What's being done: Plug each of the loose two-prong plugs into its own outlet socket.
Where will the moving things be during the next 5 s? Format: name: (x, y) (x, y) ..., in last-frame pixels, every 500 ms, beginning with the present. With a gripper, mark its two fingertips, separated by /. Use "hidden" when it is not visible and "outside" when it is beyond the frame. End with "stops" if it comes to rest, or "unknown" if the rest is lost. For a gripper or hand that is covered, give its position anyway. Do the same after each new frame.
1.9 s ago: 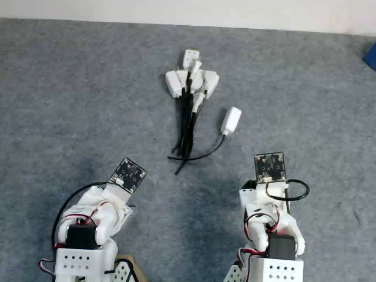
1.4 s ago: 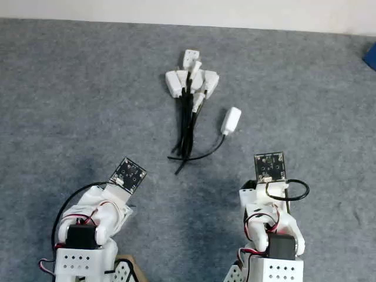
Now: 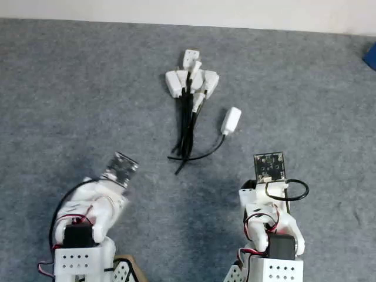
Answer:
left gripper: (110, 202)/(115, 204) (89, 169)/(96, 171) (108, 126)/(121, 131) (136, 98)/(148, 104) (151, 94)/(163, 99) (160, 92)/(172, 96) (169, 87)/(189, 97) (196, 105)/(213, 122) (212, 119)/(226, 139) (215, 123)/(225, 138) (216, 124)/(224, 136)
right gripper: (264, 199)/(259, 199) (272, 187)/(267, 187) (281, 147)/(275, 147) (261, 127)/(254, 127) (250, 132)/(242, 132) (246, 138)/(238, 139) (289, 147)/(281, 145) (323, 163)/(316, 160) (320, 176)/(312, 173) (318, 179)/(311, 176) (310, 181)/(302, 179)

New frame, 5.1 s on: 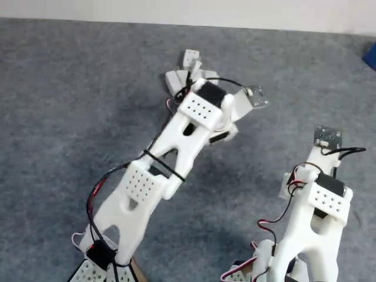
white outlet socket with black cord: (229, 127) (200, 152) (165, 187) (153, 202) (163, 184) (164, 179) (163, 183) (162, 187) (164, 192) (164, 192) (188, 204)
left gripper: (216, 124)/(223, 136) (181, 150)/(188, 162) (145, 179)/(146, 192) (130, 188)/(130, 202) (126, 160)/(126, 181) (117, 144)/(117, 164) (148, 157)/(150, 172) (159, 164)/(162, 177) (156, 162)/(160, 177) (139, 182)/(141, 200) (172, 199)/(173, 215)
right gripper: (308, 182)/(300, 180) (303, 182)/(294, 180) (297, 182)/(289, 180) (295, 182)/(287, 180) stops

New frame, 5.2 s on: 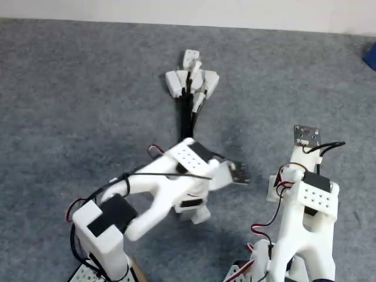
white outlet socket with black cord: (197, 209) (207, 204) (201, 206) (200, 208) (201, 206) (201, 206) (197, 210) stops
left gripper: (184, 206)/(186, 220) (197, 194)/(201, 210) (153, 144)/(160, 156) (180, 190)/(186, 203) (161, 169)/(167, 183) (180, 180)/(187, 192) (170, 186)/(175, 199) (187, 192)/(184, 205) (196, 198)/(188, 211) (190, 199)/(183, 213) (188, 198)/(182, 211)
right gripper: (295, 183)/(287, 182) (295, 183)/(287, 182) (290, 184)/(282, 183) (290, 184)/(282, 183) (290, 184)/(282, 183) (297, 186)/(288, 184) (300, 187)/(292, 186) (305, 189)/(297, 186) (315, 192)/(308, 188) (326, 195)/(319, 191) (325, 194)/(318, 190)

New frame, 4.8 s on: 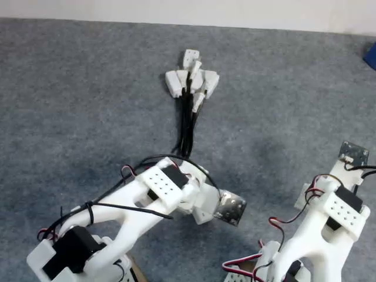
white outlet socket with black cord: (199, 209) (196, 211) hidden hidden hidden hidden (174, 199) (176, 196) (175, 183) (175, 187) (175, 191)
left gripper: (185, 196)/(179, 210) (193, 201)/(186, 213) (189, 187)/(188, 200) (147, 130)/(153, 141) (158, 154)/(160, 166) (168, 178)/(168, 190) (176, 193)/(176, 206) (180, 190)/(181, 210) (173, 156)/(176, 175) (156, 162)/(161, 180) (152, 166)/(155, 184)
right gripper: (325, 194)/(318, 190) (325, 195)/(318, 191) (325, 195)/(318, 191) (324, 193)/(317, 189) (322, 193)/(314, 189) (320, 192)/(312, 188) (318, 192)/(311, 188) (318, 192)/(311, 188) (315, 190)/(307, 187) stops

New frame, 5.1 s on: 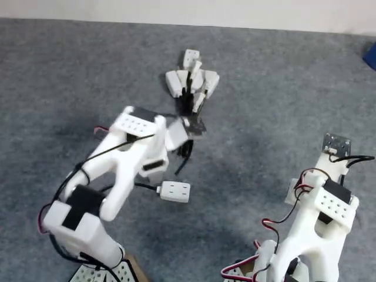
left gripper: (152, 166)/(155, 184) (116, 122)/(128, 130) (114, 132)/(125, 138) (112, 143)/(123, 145) (112, 147)/(122, 148) stops
right gripper: (314, 189)/(307, 186) (298, 180)/(290, 178) (266, 143)/(254, 140) (234, 107)/(219, 102) (216, 95)/(200, 91) (209, 100)/(193, 98) (203, 104)/(187, 104) (206, 104)/(193, 103) (208, 102)/(198, 101) (209, 99)/(201, 99) (212, 106)/(204, 107)

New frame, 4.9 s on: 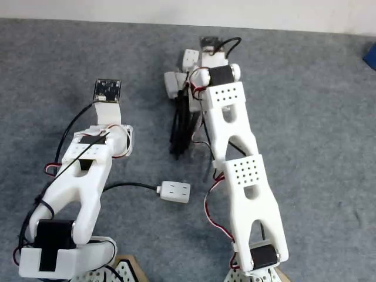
left gripper: (112, 149)/(123, 149) (112, 149)/(123, 149) (112, 149)/(123, 149) (112, 149)/(123, 149) (112, 149)/(123, 149) (112, 148)/(123, 149) (112, 139)/(127, 142) (115, 128)/(143, 137) (121, 130)/(152, 144) (128, 132)/(160, 151) (134, 134)/(167, 157)
right gripper: (211, 104)/(203, 105) (216, 122)/(209, 125) (224, 155)/(218, 159) (226, 171)/(219, 175) (223, 176)/(217, 181) (221, 178)/(215, 183) (217, 144)/(210, 148) (203, 155)/(197, 161) (201, 158)/(195, 164) (199, 161)/(193, 166) (197, 163)/(191, 169)

